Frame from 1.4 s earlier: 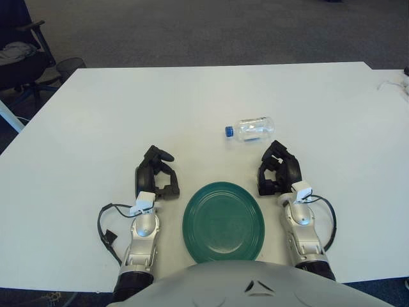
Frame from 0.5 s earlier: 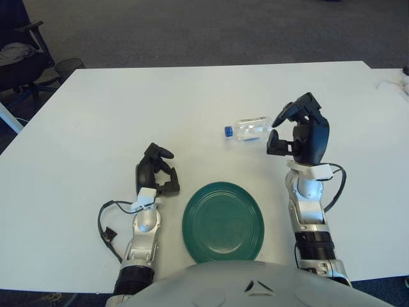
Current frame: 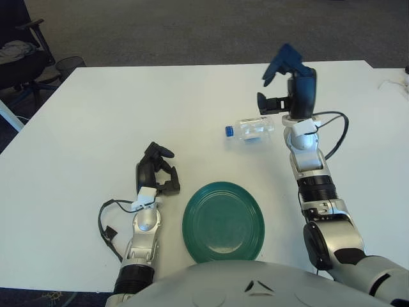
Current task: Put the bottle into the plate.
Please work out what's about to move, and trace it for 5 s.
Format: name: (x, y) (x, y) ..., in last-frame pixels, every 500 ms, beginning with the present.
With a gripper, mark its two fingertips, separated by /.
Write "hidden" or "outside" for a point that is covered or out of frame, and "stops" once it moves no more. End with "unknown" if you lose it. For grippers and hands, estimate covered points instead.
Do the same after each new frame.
right gripper: (259, 93)/(265, 86) (262, 104)/(255, 87) (266, 116)/(246, 88) (269, 127)/(237, 90) (271, 127)/(237, 85) (272, 127)/(238, 81) (267, 131)/(239, 88) (261, 135)/(240, 96) (259, 138)/(241, 102) (260, 140)/(241, 105) (261, 143)/(242, 109)

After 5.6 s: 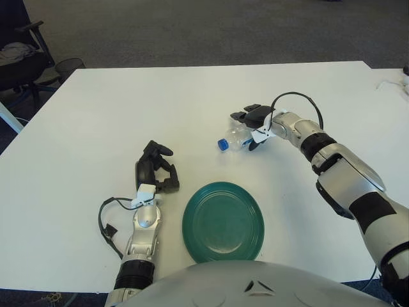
clear plastic bottle with blue cap: (240, 136) (238, 137) (239, 137) (239, 136) (242, 138) (244, 135) (243, 129) (241, 121) (239, 113) (241, 146) (243, 188)
right gripper: (249, 150)/(231, 115) (247, 150)/(228, 116) (246, 149)/(231, 120) (245, 148)/(234, 125) (246, 147)/(238, 127) (248, 146)/(240, 126) (249, 140)/(237, 120) (249, 134)/(232, 112) (249, 127)/(227, 104) (251, 149)/(223, 133) (253, 179)/(219, 171)

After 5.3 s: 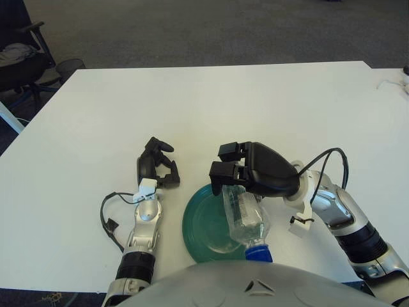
clear plastic bottle with blue cap: (244, 214) (242, 215) (237, 218) (232, 221) (229, 221) (225, 222) (214, 223) (203, 224) stops
right gripper: (254, 197)/(216, 194) (250, 199)/(215, 203) (246, 203)/(214, 208) (244, 205)/(211, 208) (244, 206)/(208, 207) (244, 208)/(202, 205) (243, 211)/(191, 195) (242, 214)/(179, 186) (241, 198)/(183, 163) (238, 160)/(196, 108) (240, 125)/(224, 76)

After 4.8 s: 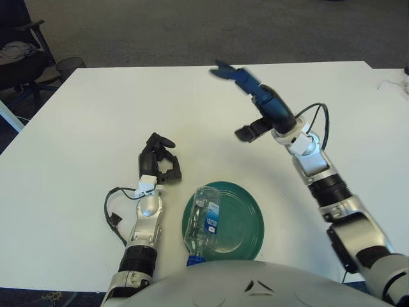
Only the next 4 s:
right gripper: (236, 133)/(210, 71) (247, 113)/(245, 84) (248, 124)/(247, 102) (250, 133)/(250, 116) (251, 134)/(252, 117) (255, 137)/(256, 120) (260, 145)/(259, 129) (263, 153)/(259, 139) (264, 155)/(261, 152)

